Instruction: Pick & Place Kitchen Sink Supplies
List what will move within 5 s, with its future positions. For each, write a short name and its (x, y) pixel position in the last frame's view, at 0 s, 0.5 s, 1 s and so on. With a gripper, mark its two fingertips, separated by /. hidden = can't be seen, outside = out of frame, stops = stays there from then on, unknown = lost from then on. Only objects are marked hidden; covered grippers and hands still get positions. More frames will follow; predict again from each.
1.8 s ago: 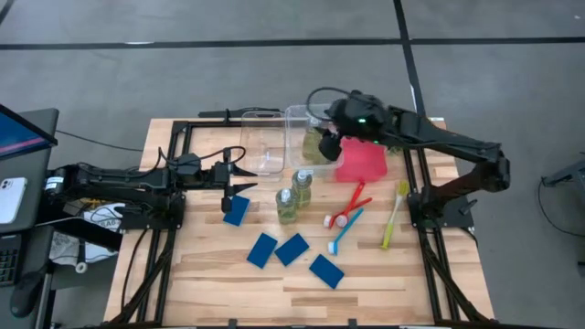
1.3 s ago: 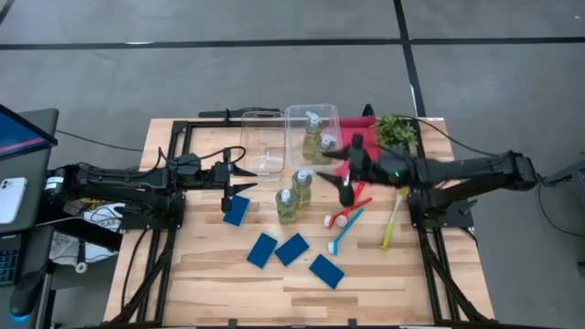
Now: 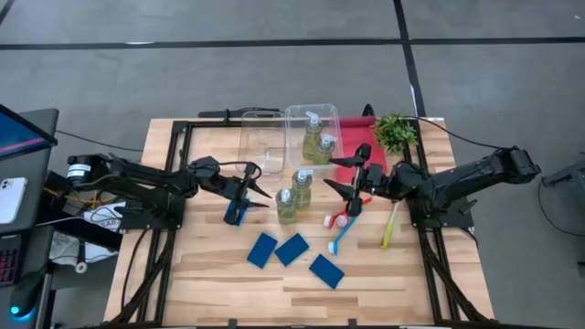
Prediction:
left gripper: (272, 197)/(270, 207) (274, 186)/(272, 196) (278, 184)/(276, 196) (287, 186)/(283, 198) (289, 186)/(284, 199) (298, 189)/(295, 202) stops

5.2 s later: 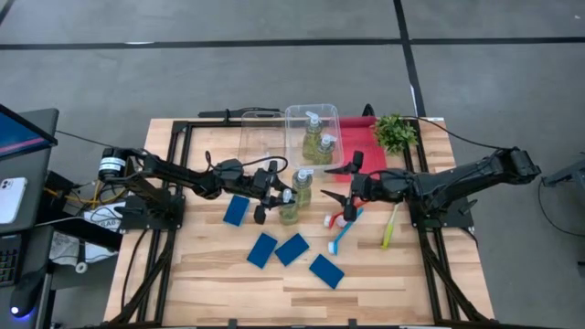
yellow soap pump bottle: (288, 207) (273, 195) (256, 164) (259, 142) (277, 131) (292, 124) (294, 122) (297, 121) (316, 118) (327, 116) (326, 116)
left gripper: (297, 192)/(295, 202) (275, 177)/(272, 187) (248, 138)/(248, 149) (255, 107)/(258, 117) (278, 94)/(282, 103) (295, 88)/(299, 96) (300, 86)/(303, 93) (303, 88)/(306, 95) (303, 89)/(306, 93) (304, 92)/(306, 94) (298, 100)/(299, 103)

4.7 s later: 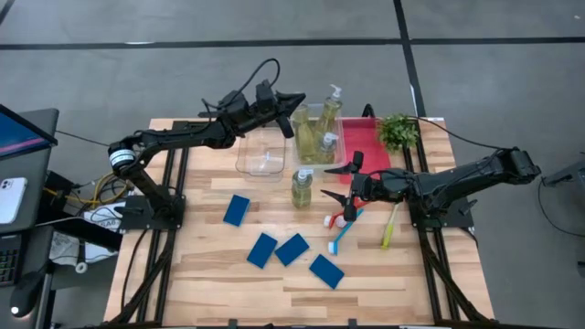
yellow soap pump bottle: (302, 189) (302, 189) (302, 189) (302, 189) (302, 189) (302, 189) (303, 189) (304, 189) (306, 189) (308, 188) (303, 174)
left gripper: (304, 93)/(306, 95) (294, 105)/(295, 108) (287, 130)/(288, 135) (290, 168)/(288, 177) (297, 172)/(295, 182) (299, 166)/(298, 177) (303, 164)/(302, 176) (307, 166)/(306, 177) (310, 167)/(310, 177) (313, 168)/(314, 176) (302, 155)/(303, 161)

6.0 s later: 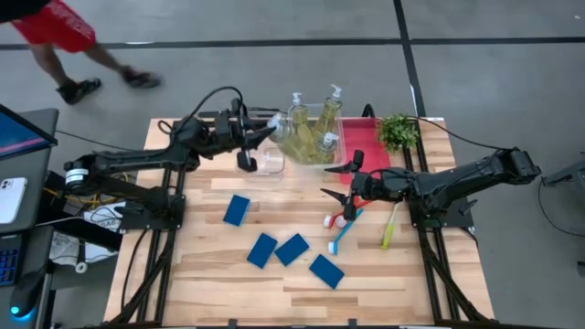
yellow soap pump bottle: (288, 140) (294, 140) (299, 141) (301, 141) (301, 142) (301, 142) (301, 143) (301, 143) (301, 143) (302, 137) (303, 137)
left gripper: (273, 122)/(276, 128) (285, 121)/(288, 127) (298, 120)/(300, 126) (297, 122)/(299, 128) (287, 126)/(289, 133) (277, 129)/(280, 138) (265, 154)/(267, 164) (252, 184)/(252, 195) (240, 213)/(238, 223) stops

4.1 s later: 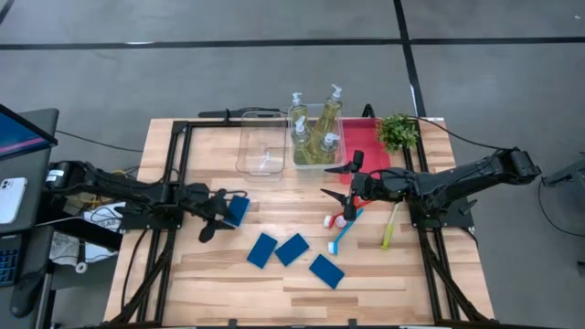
blue sponge: (237, 210) (238, 209) (238, 209) (243, 211) (248, 214) (250, 209) (249, 191) (247, 162) (247, 137) (252, 141) (259, 164)
left gripper: (238, 219)/(235, 228) (238, 214)/(236, 223) (239, 214)/(237, 221) (241, 218)/(239, 223) (243, 222)/(241, 225) (243, 219)/(243, 221) (243, 203)/(243, 205) (244, 174)/(244, 177) (246, 149)/(247, 152) (251, 145)/(253, 148) (252, 151)/(255, 157)

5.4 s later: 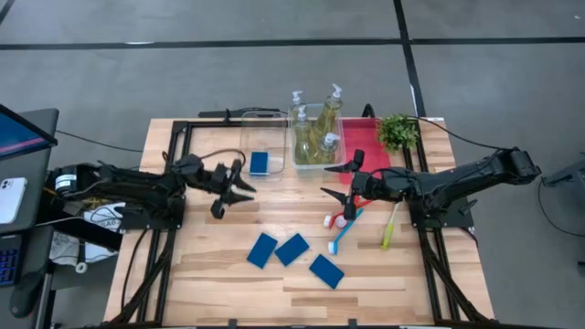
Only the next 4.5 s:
blue sponge: (262, 250) (262, 250) (262, 250) (262, 250) (262, 250) (264, 242) (268, 222) (272, 202) (276, 196) (279, 195)
left gripper: (257, 191)/(254, 198) (252, 219)/(248, 228) (254, 230)/(249, 242) (258, 243)/(251, 256) (261, 254)/(253, 266) (262, 247)/(255, 256) (265, 228)/(261, 235) (268, 210)/(267, 214) (271, 203)/(271, 206) (272, 202)/(272, 205)
right gripper: (324, 169)/(320, 188) (324, 169)/(320, 188) (321, 175)/(318, 194) (318, 183)/(315, 202) (314, 192)/(313, 211) (315, 196)/(314, 215) (315, 195)/(314, 215) (315, 193)/(314, 214) (315, 188)/(313, 208) (314, 181)/(312, 202)

